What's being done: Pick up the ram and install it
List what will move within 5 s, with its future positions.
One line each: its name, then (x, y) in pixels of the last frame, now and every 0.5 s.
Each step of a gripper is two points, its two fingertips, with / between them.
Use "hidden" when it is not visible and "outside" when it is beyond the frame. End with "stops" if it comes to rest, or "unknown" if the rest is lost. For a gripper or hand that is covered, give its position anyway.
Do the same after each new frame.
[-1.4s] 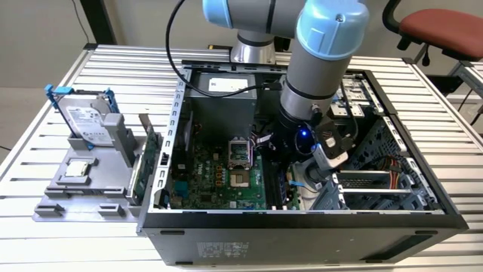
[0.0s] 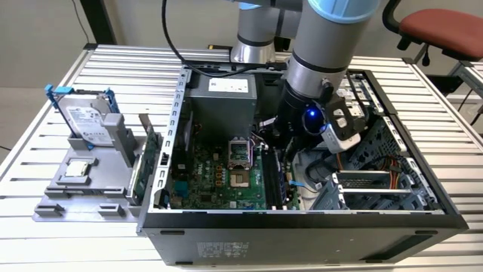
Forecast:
gripper: (307, 154)/(265, 154) (284, 158)/(284, 158) stops

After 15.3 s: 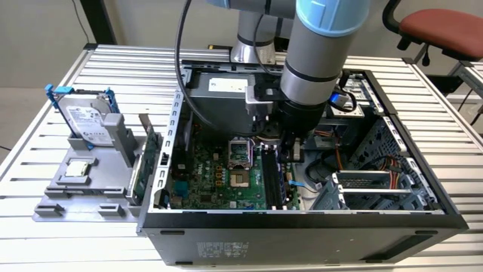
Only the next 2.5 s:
gripper: (282, 161)/(282, 161) (282, 161)/(282, 161) (281, 163)/(281, 163) (280, 164)/(280, 164) (282, 158)/(282, 158) (285, 151)/(285, 151)

